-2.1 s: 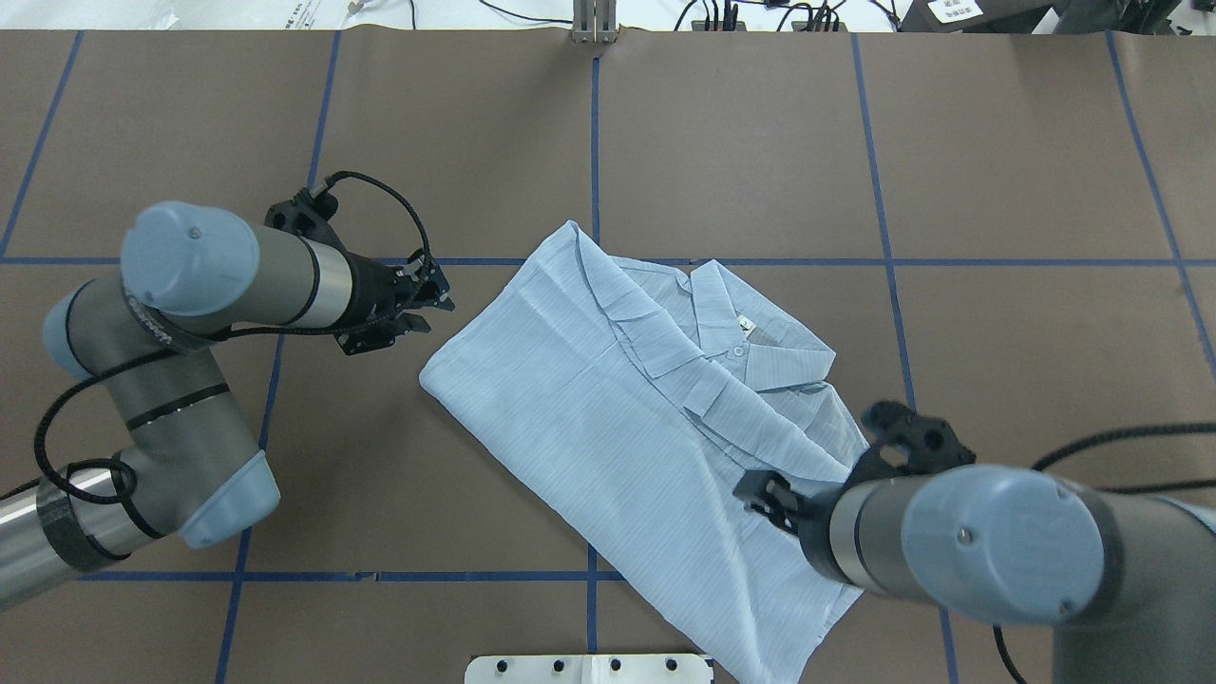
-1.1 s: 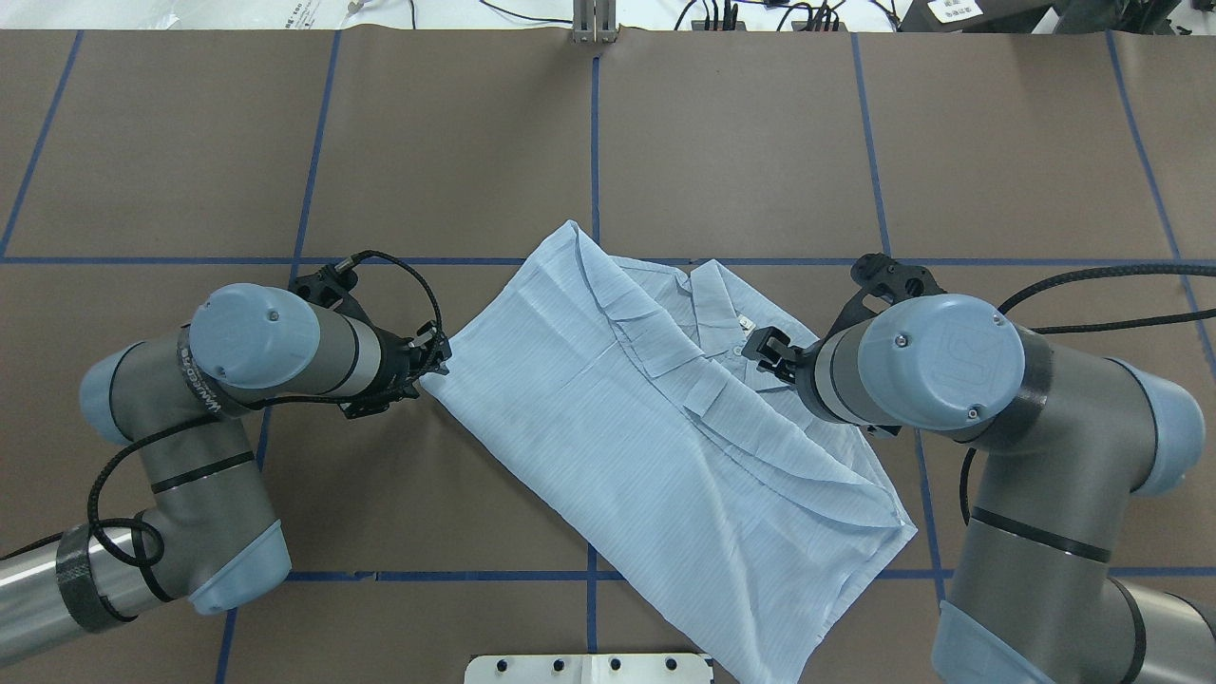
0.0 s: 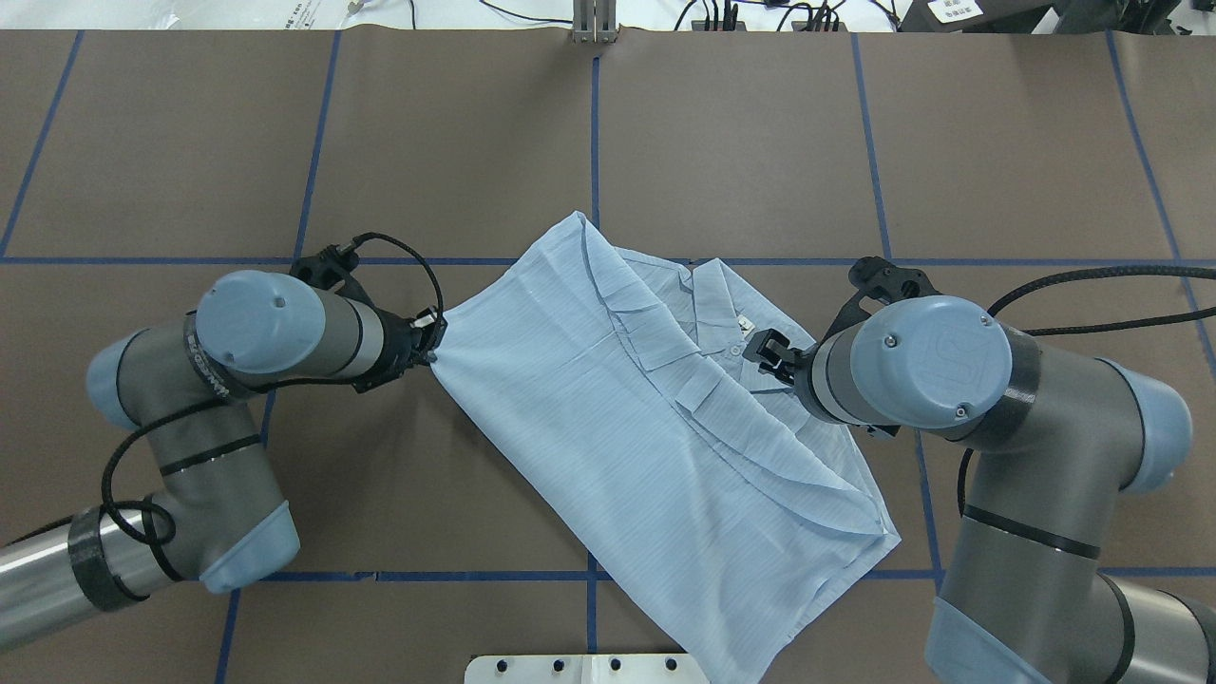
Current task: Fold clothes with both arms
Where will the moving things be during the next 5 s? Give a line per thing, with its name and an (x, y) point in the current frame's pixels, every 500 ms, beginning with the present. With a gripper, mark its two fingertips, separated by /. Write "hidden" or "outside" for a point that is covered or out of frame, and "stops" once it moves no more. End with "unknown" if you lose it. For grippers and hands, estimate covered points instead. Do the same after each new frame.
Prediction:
light blue shirt: (667, 435) (608, 382) (568, 347) stops
robot's left gripper: (430, 355)/(430, 355) (423, 206)/(423, 205) (442, 151)/(451, 144) (410, 172)/(430, 157) (375, 175)/(396, 162) (369, 179)/(391, 166) (369, 179)/(391, 166) (370, 179)/(392, 165) (373, 175)/(395, 161) (373, 173)/(395, 159) (334, 188)/(356, 174)
robot's right gripper: (768, 368)/(838, 410) (763, 371)/(833, 414) (721, 388)/(791, 429) (659, 471)/(735, 492) (628, 518)/(702, 502) (631, 522)/(695, 484) (637, 521)/(697, 478) (677, 487)/(737, 446) (777, 500)/(841, 461) (733, 490)/(798, 453) (664, 452)/(729, 419)

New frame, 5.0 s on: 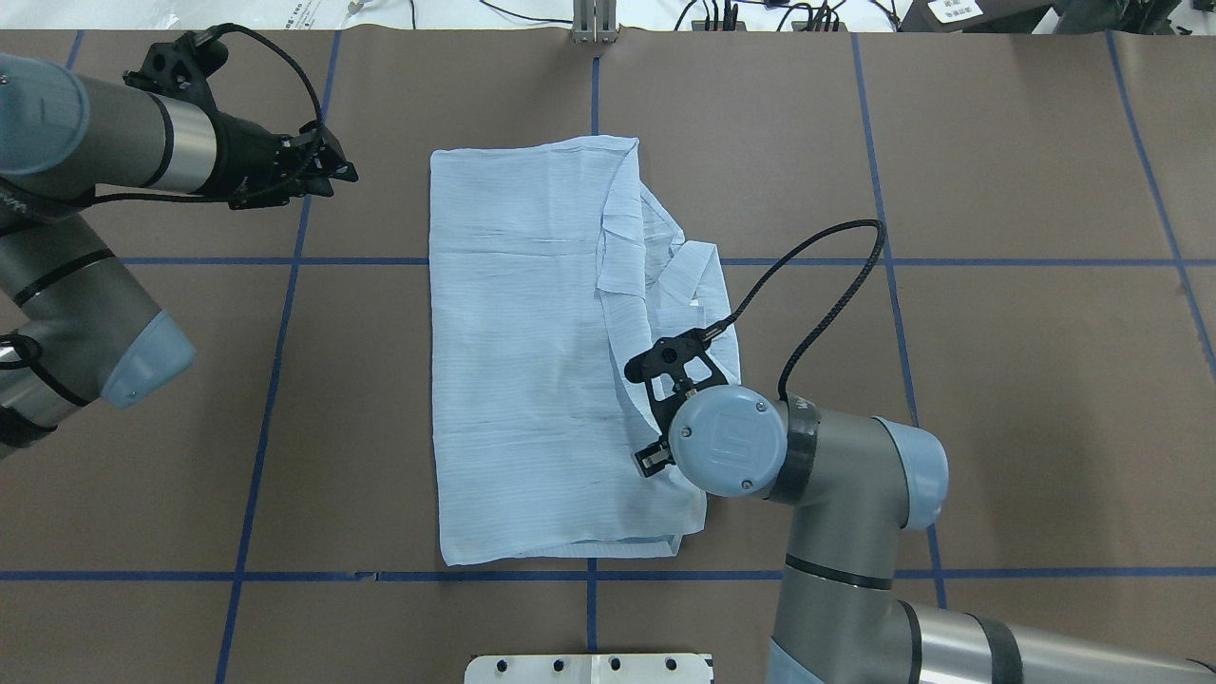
robot's left gripper: (334, 187)/(357, 174) (319, 194)/(342, 180) stops
robot's right gripper: (664, 452)/(729, 419) (661, 413)/(725, 383) (721, 403)/(787, 375) (758, 418)/(828, 395) (683, 458)/(758, 468) (645, 493)/(706, 541) (648, 496)/(694, 559) (644, 500)/(685, 563) (641, 507)/(678, 565) (657, 532)/(660, 537) (660, 532)/(660, 532)

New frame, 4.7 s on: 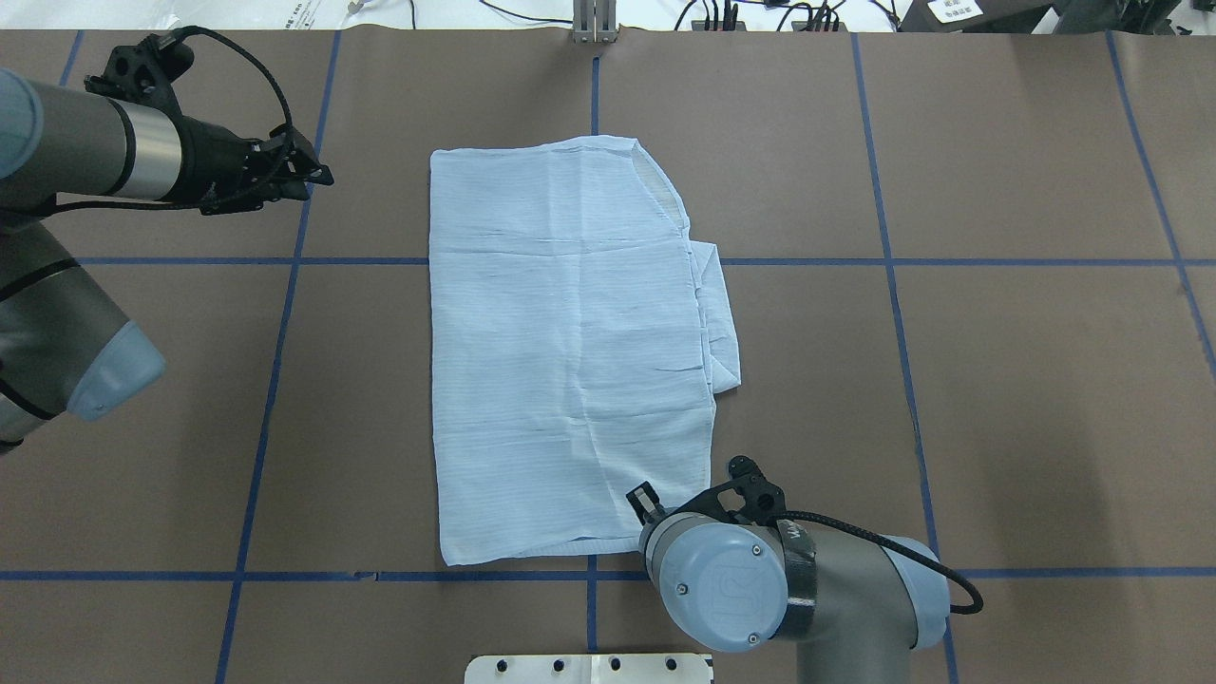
light blue shirt: (572, 350) (572, 350) (572, 350) (572, 350) (572, 350) (572, 350) (572, 350) (572, 340) (572, 325) (572, 309) (572, 293)
robot's left gripper: (308, 191)/(331, 177) (322, 203)/(343, 186) (425, 345)/(442, 317) (442, 506)/(460, 469) (435, 554)/(455, 517) (439, 579)/(459, 542) (449, 586)/(466, 554) (461, 558)/(461, 558) (476, 534)/(476, 534) (489, 442)/(489, 442) (478, 350)/(478, 350)
robot's right gripper: (659, 533)/(659, 533) (661, 532)/(661, 533) (663, 532)/(663, 533) (660, 533)/(660, 534) (659, 533)/(659, 534) (658, 533)/(658, 533) (658, 533)/(658, 533) (659, 533)/(659, 533) (654, 528)/(654, 529) (650, 446)/(650, 446) (650, 371)/(650, 372)

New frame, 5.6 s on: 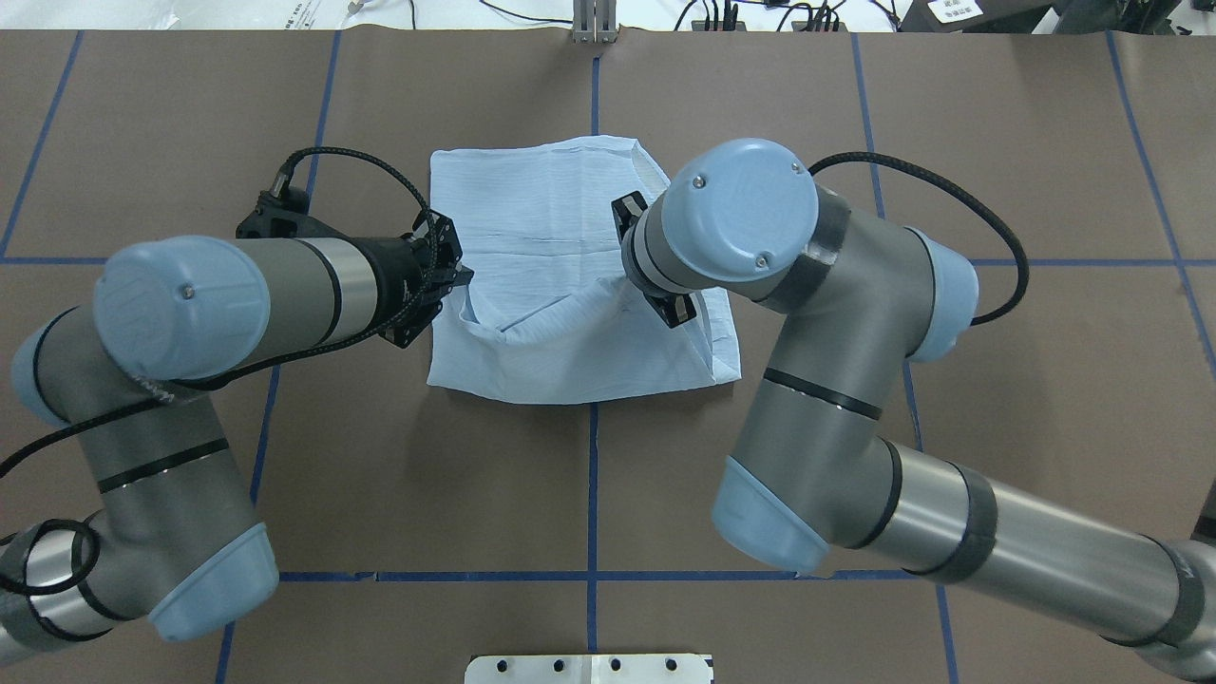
light blue shirt: (572, 276) (570, 262) (568, 249) (566, 242) (562, 234) stops
robot's left gripper: (465, 272)/(465, 272) (463, 186)/(463, 186) (465, 145)/(465, 145) (455, 130)/(455, 130) (448, 125)/(448, 125) (442, 131)/(443, 130) (428, 130)/(439, 112) (378, 93)/(391, 76) (268, 96)/(287, 88) (135, 129)/(161, 131) outside
robot's right gripper: (636, 272)/(636, 272) (618, 188)/(618, 188) (614, 147)/(614, 148) (620, 148)/(620, 148) (617, 141)/(617, 141) (612, 135)/(616, 141) (592, 91)/(625, 133) (658, 79)/(705, 126) (799, 97)/(857, 129) (1007, 111)/(1072, 126) (1167, 169)/outside

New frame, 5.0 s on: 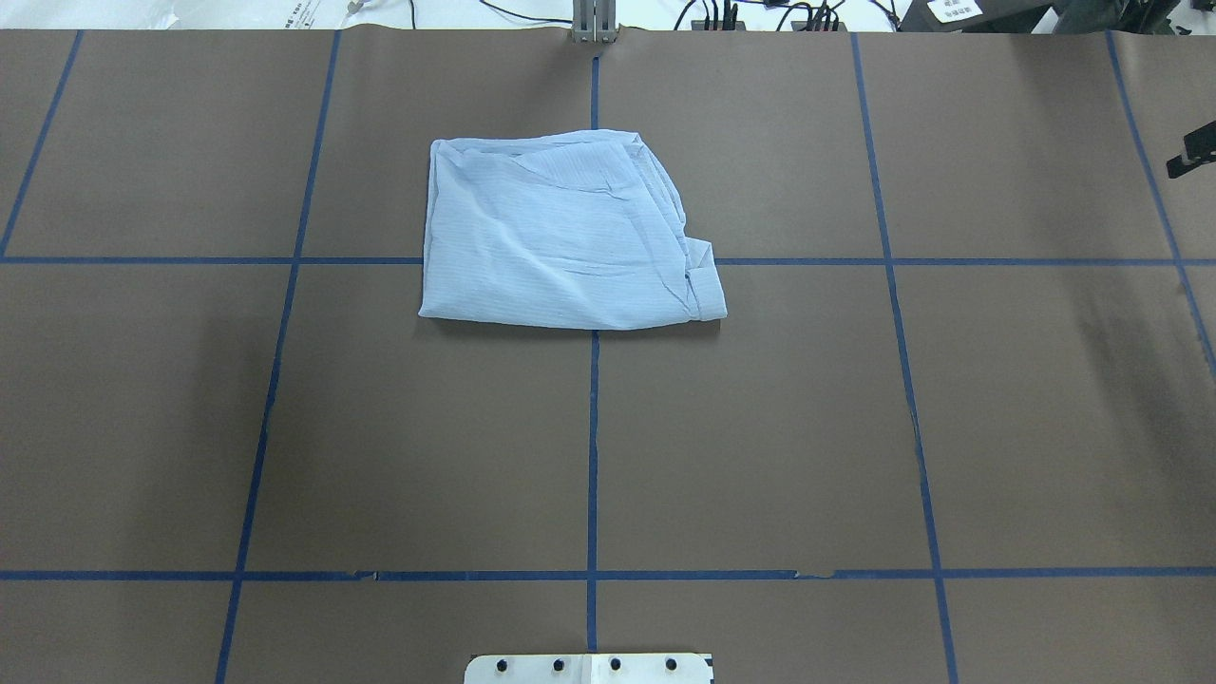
robot's right gripper: (1167, 169)/outside outside outside outside outside outside stops

